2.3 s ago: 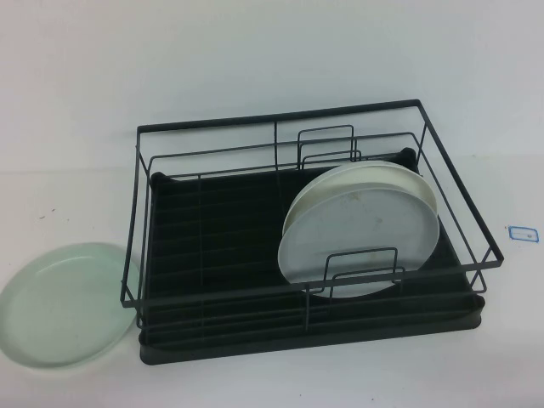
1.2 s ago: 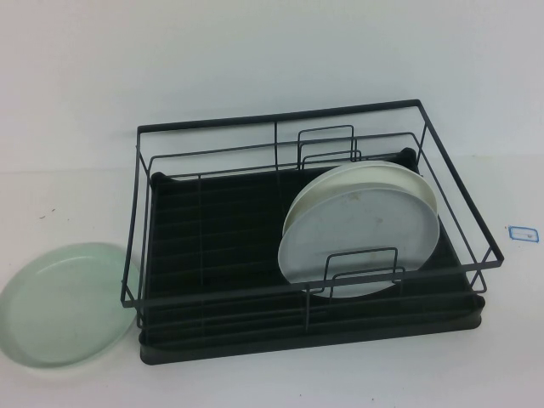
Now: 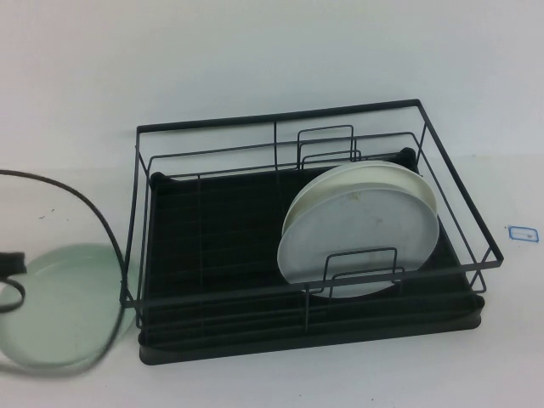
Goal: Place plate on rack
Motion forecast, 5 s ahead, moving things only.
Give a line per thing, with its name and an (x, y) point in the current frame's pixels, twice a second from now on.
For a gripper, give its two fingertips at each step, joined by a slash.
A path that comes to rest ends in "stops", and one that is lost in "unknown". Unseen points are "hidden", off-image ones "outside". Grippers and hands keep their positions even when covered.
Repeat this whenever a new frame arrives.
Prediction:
pale green plate: (69, 305) (68, 306) (67, 306) (66, 307) (61, 306) (57, 305) (60, 306) (61, 308) (56, 295) (26, 224) (113, 157)
robot's left gripper: outside outside outside/(16, 303) (6, 314)/(12, 312) outside outside outside outside/(6, 309) outside outside outside

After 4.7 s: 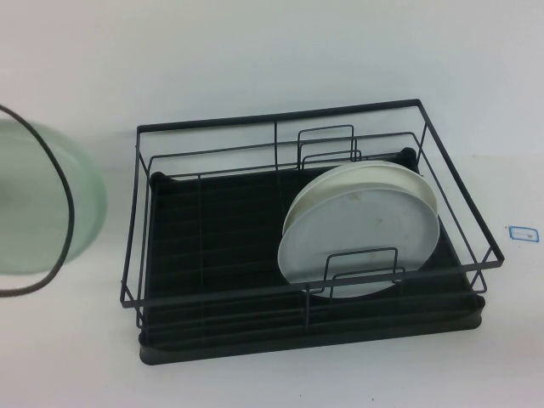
pale green plate: (14, 196) (179, 131) (349, 144) (382, 155) (414, 155) (436, 138) (445, 110) (415, 143) (375, 191) (368, 204) (378, 202)
robot's left gripper: outside (29, 76)/(30, 76) (178, 54)/(178, 54) (213, 57)/(214, 58) (264, 86)/(264, 86) outside/(207, 30) outside outside stops
robot's right gripper: outside outside outside outside (517, 174)/(514, 169) outside outside (391, 123)/(393, 108) (373, 148)/(375, 135) (371, 157)/(371, 144) (378, 154)/(378, 141)

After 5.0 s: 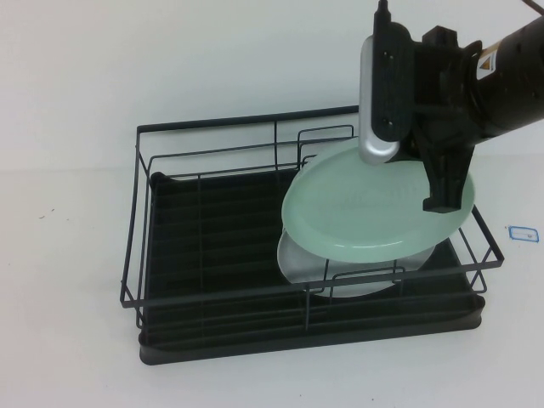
pale green plate: (378, 202) (366, 220) (364, 235) (363, 251) (360, 261) stops
robot's right gripper: (378, 154)/(378, 141) (366, 172)/(366, 160) (361, 190)/(361, 179) (367, 219)/(367, 184) (381, 190)/(383, 150) (504, 44)/(505, 41) (509, 24)/(510, 21) outside outside outside outside

